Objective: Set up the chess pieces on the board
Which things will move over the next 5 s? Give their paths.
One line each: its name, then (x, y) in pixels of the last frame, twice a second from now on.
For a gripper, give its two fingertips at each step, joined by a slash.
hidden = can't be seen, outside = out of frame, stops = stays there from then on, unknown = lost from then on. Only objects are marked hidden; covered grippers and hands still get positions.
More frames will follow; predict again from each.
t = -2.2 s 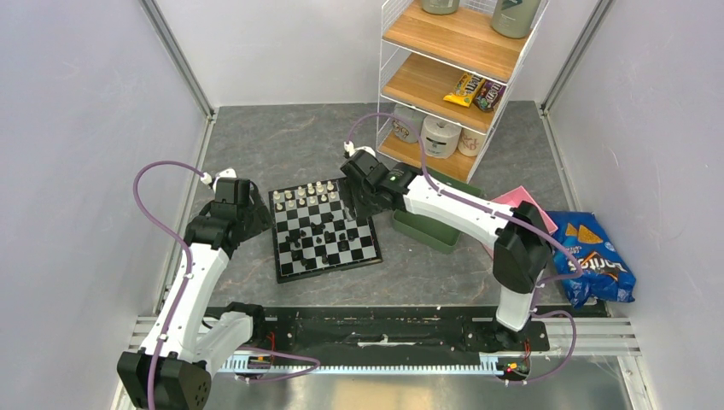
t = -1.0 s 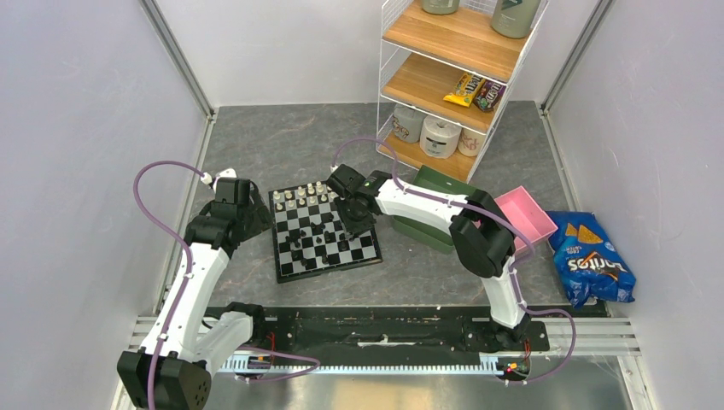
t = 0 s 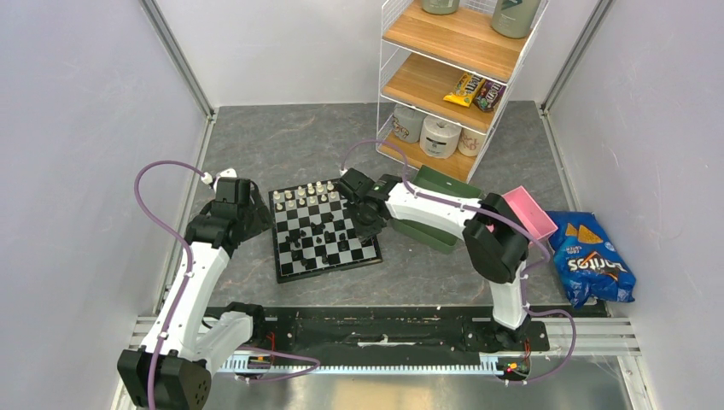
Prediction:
black chess pawn: (340, 224) (340, 224) (340, 224) (340, 224) (340, 224) (340, 224) (341, 224) (359, 229) (364, 237) stops
robot's right gripper: (362, 238)/(363, 238) (369, 247)/(370, 247) (366, 250)/(370, 249) (351, 232)/(361, 229) (334, 222)/(343, 219) (339, 219)/(345, 217) (342, 219)/(342, 219) (361, 227)/(361, 227) (364, 235)/(364, 235) stops

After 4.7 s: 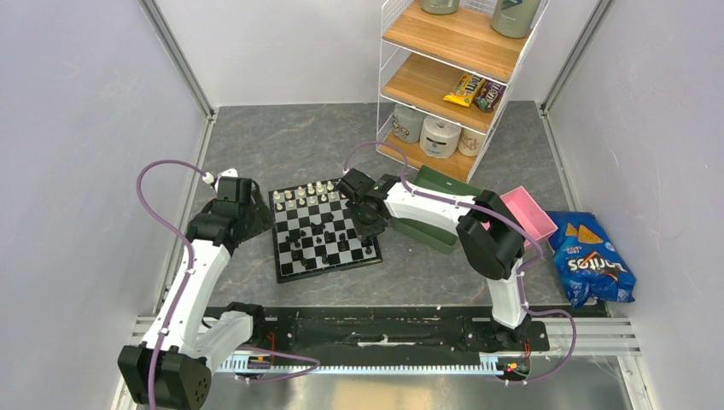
black chess piece: (369, 249) (369, 249) (369, 249) (370, 248) (377, 245) (382, 242) stops
black chess pawn: (365, 240) (365, 240) (365, 240) (368, 239) (374, 236) (378, 233) stops
black chess piece: (342, 237) (342, 237) (342, 237) (344, 236) (350, 233) (355, 231) stops
black chess piece: (343, 245) (343, 245) (343, 245) (344, 244) (350, 241) (356, 239) stops
robot's left gripper: (244, 232)/(269, 221) (262, 247)/(284, 233) (273, 260)/(291, 240) (275, 256)/(287, 233) (284, 257)/(293, 235) (288, 257)/(296, 236) (279, 244)/(291, 221) (241, 219)/(266, 199) (236, 237)/(263, 220) (242, 243)/(268, 225) (242, 238)/(267, 220)
robot's right gripper: (362, 238)/(368, 237) (356, 224)/(367, 220) (363, 212)/(375, 209) (365, 213)/(377, 210) (365, 212)/(378, 209) (364, 213)/(377, 210) (360, 220)/(373, 217) (351, 230)/(364, 226) (347, 231)/(360, 227) (349, 229)/(359, 226) (353, 230)/(358, 229)

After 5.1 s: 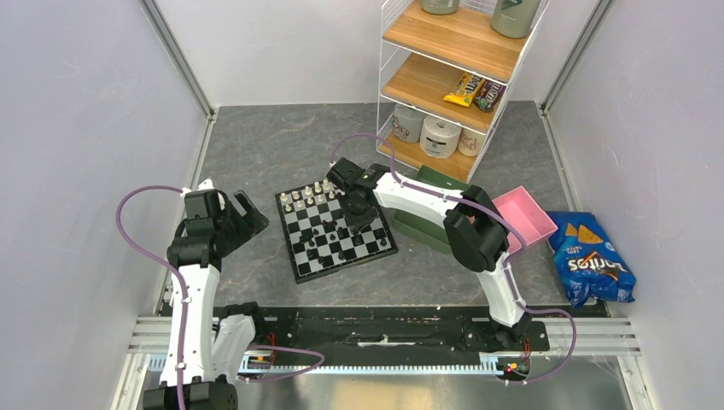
black chess piece: (355, 230) (363, 226) (370, 235) (372, 243) stops
robot's right gripper: (354, 230)/(357, 229) (360, 219)/(363, 218) (372, 234)/(375, 233) (370, 241)/(372, 240) (371, 244)/(374, 243) (368, 246)/(375, 243) (359, 234)/(370, 230) (336, 214)/(345, 211) (340, 210)/(347, 208) stops

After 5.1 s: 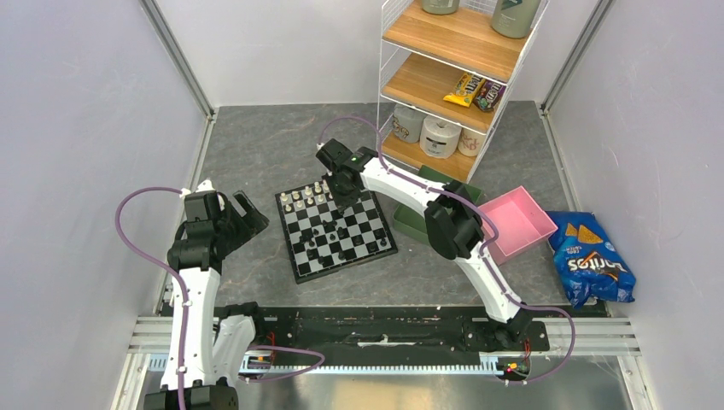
black chess pawn: (340, 212) (361, 214) (366, 231) (368, 235) (368, 237) (368, 237) (368, 237) (368, 237) (368, 237) (368, 237) hidden
robot's right gripper: (342, 209)/(342, 209) (362, 212)/(362, 212) (368, 229)/(368, 229) (367, 232)/(367, 232) (368, 235)/(369, 234) (366, 235)/(370, 233) (357, 227)/(366, 224) (350, 236)/(358, 233) (353, 237)/(357, 236) (354, 239)/(355, 239) (359, 244)/(359, 244)

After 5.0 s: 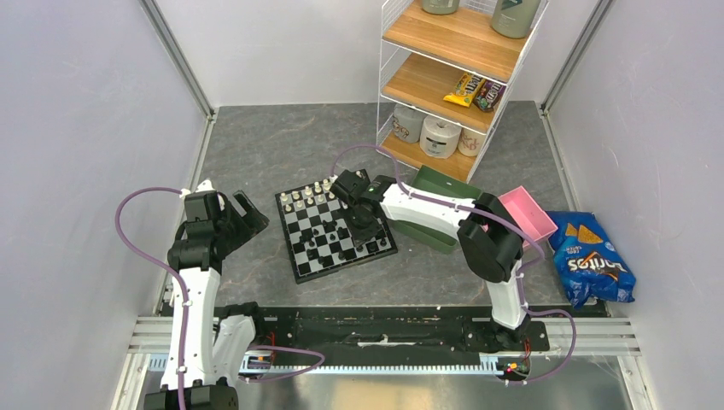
black chess pawn: (333, 222) (333, 222) (333, 222) (333, 222) (333, 222) (333, 222) (333, 222) (333, 222) (335, 218) (351, 220) (356, 232)
robot's right gripper: (358, 244)/(358, 244) (360, 245)/(360, 245) (359, 247)/(363, 245) (347, 233)/(355, 229) (328, 219)/(337, 215) (331, 221)/(337, 218) (333, 218)/(336, 216) (332, 219)/(335, 218) (335, 216)/(335, 216) (355, 210)/(355, 210) (358, 230)/(358, 230)

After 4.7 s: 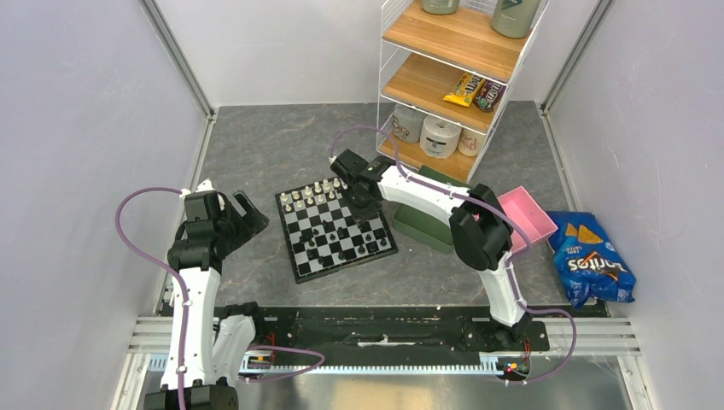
black chess pawn: (359, 222) (356, 235) stops
robot's right gripper: (359, 223)/(359, 223) (357, 234)/(357, 234) (356, 237)/(356, 237) (353, 238)/(358, 236) (344, 228)/(352, 224) (333, 222)/(344, 217) (333, 227)/(342, 223) (336, 229)/(342, 226) stops

